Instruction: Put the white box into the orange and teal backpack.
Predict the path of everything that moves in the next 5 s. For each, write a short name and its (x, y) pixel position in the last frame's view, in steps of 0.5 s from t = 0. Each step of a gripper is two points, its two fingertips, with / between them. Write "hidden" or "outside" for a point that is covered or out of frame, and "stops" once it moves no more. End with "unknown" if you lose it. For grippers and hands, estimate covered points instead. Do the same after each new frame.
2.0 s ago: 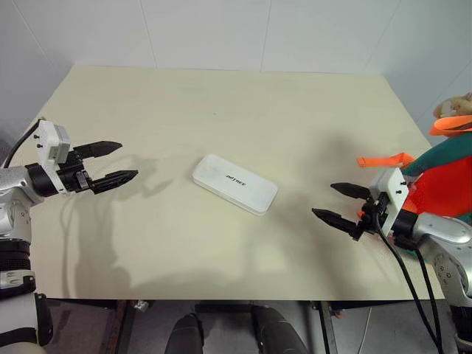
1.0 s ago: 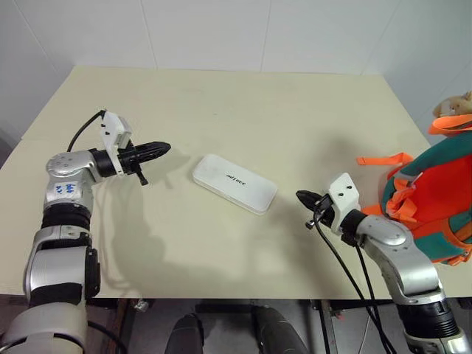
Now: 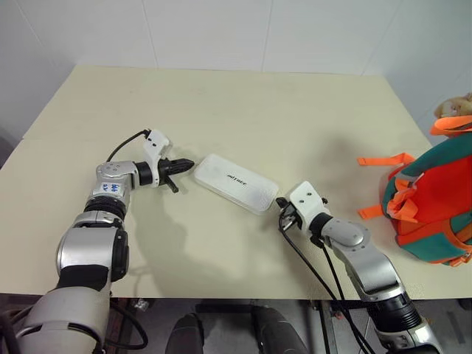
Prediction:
white box: (236, 184) (237, 187) (241, 199) (245, 210) (252, 213) stops
left gripper: (194, 162)/(194, 164) (198, 170)/(198, 172) (199, 186)/(198, 189) (200, 204)/(200, 206) (204, 212)/(204, 214) (201, 206)/(203, 209) (182, 171)/(194, 180) (184, 178)/(189, 178) (201, 200)/(202, 192) (196, 212)/(200, 205) (210, 211)/(216, 204)
right gripper: (277, 198)/(276, 200) (278, 201)/(277, 204) (285, 208)/(284, 210) (292, 211)/(291, 214) (297, 211)/(296, 213) (301, 212)/(299, 216) (318, 197)/(310, 210) (323, 191)/(307, 218) (313, 187)/(297, 215) stops

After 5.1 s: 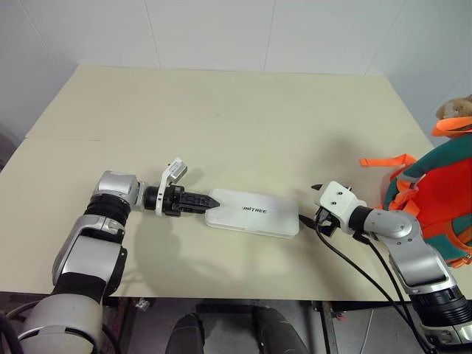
white box: (252, 213) (251, 210) (253, 190) (253, 167) (249, 166) (244, 166) (231, 163) (213, 154) (195, 139) (185, 123) (199, 136)
orange and teal backpack: (435, 196) (435, 196) (435, 196) (435, 196) (435, 195) (435, 194) (427, 182) (388, 171) (341, 169) (329, 184) (327, 174)
plush hamster zipper charm: (454, 109) (454, 109) (454, 109) (454, 109) (454, 108) (453, 107) (419, 105) (343, 115) (273, 140) (283, 184) (294, 177)
left gripper: (213, 211)/(220, 204) (220, 205)/(226, 201) (219, 192)/(223, 187) (216, 176)/(221, 169) (214, 176)/(218, 169) (211, 177)/(215, 170) (200, 174)/(204, 168) (185, 164)/(188, 158) (167, 150)/(170, 144) (149, 135)/(153, 132) (153, 138)/(157, 144)
right gripper: (310, 187)/(298, 215) (310, 190)/(296, 218) (356, 186)/(328, 204) (413, 183)/(365, 187) (436, 173)/(394, 170) (443, 159)/(412, 153) (403, 154)/(387, 151) (333, 159)/(323, 162) (282, 182)/(276, 190) (321, 228)/(319, 238) (328, 210)/(326, 218)

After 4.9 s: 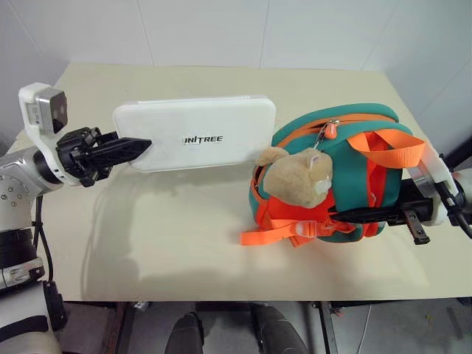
white box: (195, 133) (214, 146) (234, 159) hidden hidden hidden hidden hidden hidden hidden hidden
orange and teal backpack: (327, 173) (325, 176) (323, 179) (322, 181) (322, 182) (323, 173) (324, 168) (324, 169) (324, 171) (323, 176) (320, 179)
plush hamster zipper charm: (296, 177) (284, 178) (272, 178) (268, 178) (268, 179) (272, 158) (274, 144) (275, 145) (275, 153) (270, 161) (242, 161)
left gripper: (148, 137)/(152, 142) (173, 142)/(175, 152) (197, 147)/(198, 162) (239, 152)/(238, 167) (271, 159)/(271, 174) (227, 130)/(226, 155) (207, 119)/(207, 149) (246, 132)/(248, 166) (266, 140)/(269, 172) (258, 152)/(259, 168) (230, 152)/(230, 167)
right gripper: (331, 209)/(330, 217) (314, 214)/(313, 223) (298, 219)/(296, 228) (291, 221)/(289, 230) (289, 222)/(288, 230) (290, 203)/(288, 210) (291, 190)/(288, 197) (294, 187)/(291, 193) (291, 192)/(288, 199) (293, 203)/(291, 210) (301, 211)/(299, 219)

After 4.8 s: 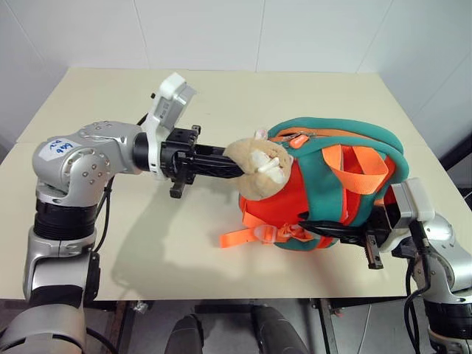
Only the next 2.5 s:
orange and teal backpack: (321, 181) (318, 176) (311, 175) (306, 173) (310, 175) (310, 175)
plush hamster zipper charm: (258, 167) (218, 153) (202, 192) (212, 212) (206, 188) (220, 204)
left gripper: (245, 156)/(245, 173) (207, 145)/(209, 158) (193, 185)/(192, 195) (204, 204)/(201, 215) (201, 177)/(201, 195) (167, 167)/(172, 193)
right gripper: (299, 215)/(298, 223) (303, 205)/(301, 213) (302, 205)/(301, 213) (300, 203)/(299, 211) (321, 198)/(308, 226) (379, 177)/(375, 216)

